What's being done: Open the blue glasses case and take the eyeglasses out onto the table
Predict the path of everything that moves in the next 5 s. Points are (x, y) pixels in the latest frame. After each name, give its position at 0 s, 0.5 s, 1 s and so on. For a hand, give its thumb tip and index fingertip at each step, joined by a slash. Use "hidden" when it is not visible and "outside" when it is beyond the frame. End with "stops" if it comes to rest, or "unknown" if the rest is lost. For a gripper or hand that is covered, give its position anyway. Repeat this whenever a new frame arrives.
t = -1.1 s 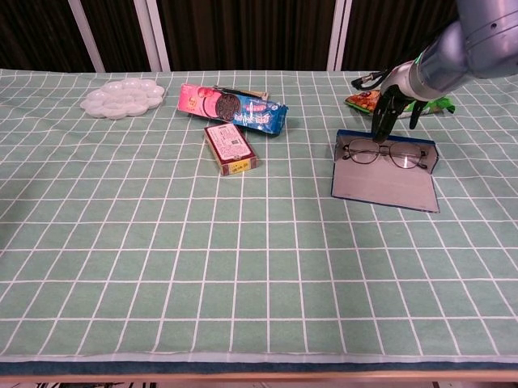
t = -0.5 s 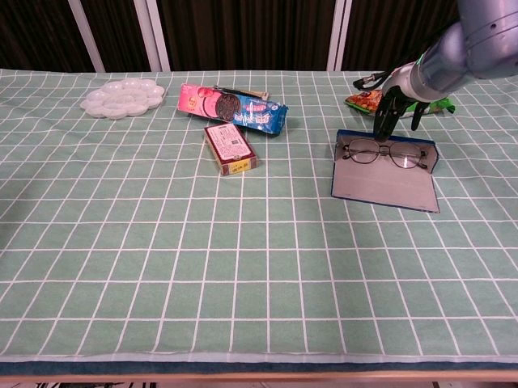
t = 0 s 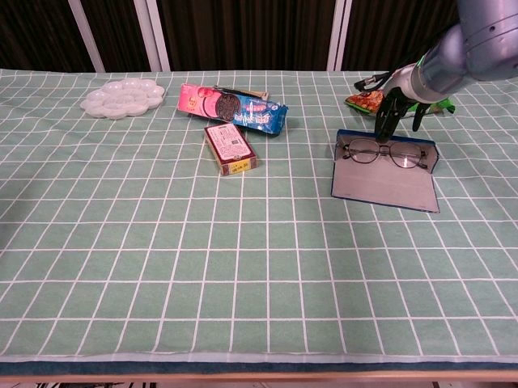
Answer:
blue glasses case: (385, 170) (386, 171) (383, 168) (379, 163) (370, 158) (356, 152) (346, 141) (339, 134) (337, 137) (367, 106) (428, 85)
black wire-frame eyeglasses: (385, 154) (386, 154) (382, 150) (378, 145) (370, 139) (359, 133) (351, 129) (350, 149) (358, 196) stops
black five-fingered robot hand: (378, 135)/(380, 143) (379, 135)/(381, 143) (375, 133)/(377, 140) (370, 128)/(373, 135) (361, 120)/(365, 128) (349, 113)/(353, 121) (343, 101)/(346, 109) (338, 95)/(340, 102) (337, 99)/(337, 106) (376, 67)/(372, 73) (442, 44)/(435, 51)

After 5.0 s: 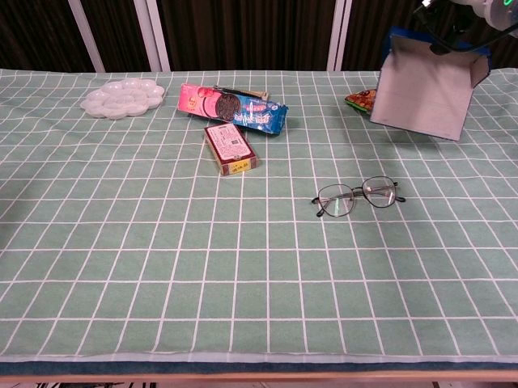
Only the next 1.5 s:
blue glasses case: (428, 85) (438, 126) stops
black five-fingered robot hand: (442, 44)/(435, 51) (459, 107)/(465, 77) (471, 96)/(479, 58) (494, 87)/(502, 48)

